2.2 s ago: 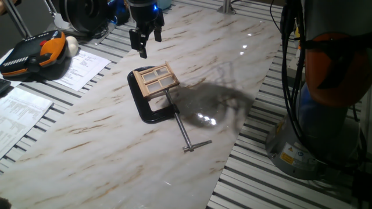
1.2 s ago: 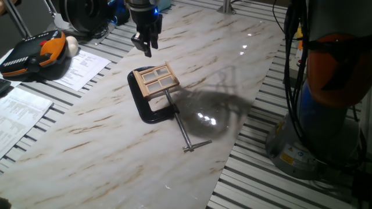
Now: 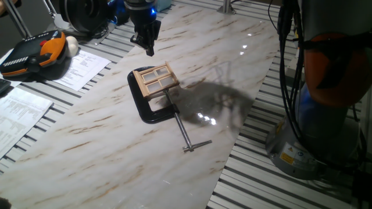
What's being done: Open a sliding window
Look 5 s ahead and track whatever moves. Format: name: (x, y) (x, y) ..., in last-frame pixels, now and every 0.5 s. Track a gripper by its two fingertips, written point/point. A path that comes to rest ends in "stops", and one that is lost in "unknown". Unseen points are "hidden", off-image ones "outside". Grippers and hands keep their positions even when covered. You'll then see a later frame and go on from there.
gripper: (150, 53)/(150, 53) (150, 53)/(150, 53) (150, 53)/(150, 53) (150, 54)/(150, 54) (151, 58)/(151, 58) (153, 64)/(153, 64) (154, 66)/(154, 66) (156, 68)/(156, 68) (158, 69)/(158, 69) (160, 73)/(160, 73) (161, 75)/(161, 75)

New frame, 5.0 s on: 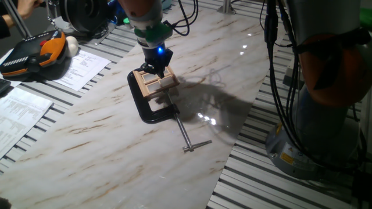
gripper: (161, 75)/(161, 75) (160, 77)/(160, 77) (161, 78)/(161, 78) (162, 77)/(162, 77) (158, 73)/(158, 73) (157, 70)/(157, 70) (156, 70)/(156, 70) stops

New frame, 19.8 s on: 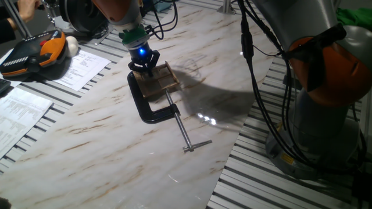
gripper: (149, 74)/(149, 74) (149, 74)/(149, 74) (148, 74)/(148, 74) (148, 75)/(148, 75) (147, 75)/(147, 75) (146, 76)/(146, 76) (146, 76)/(146, 76) (145, 76)/(145, 76) (145, 76)/(145, 76) (148, 70)/(148, 70) (158, 69)/(158, 69)

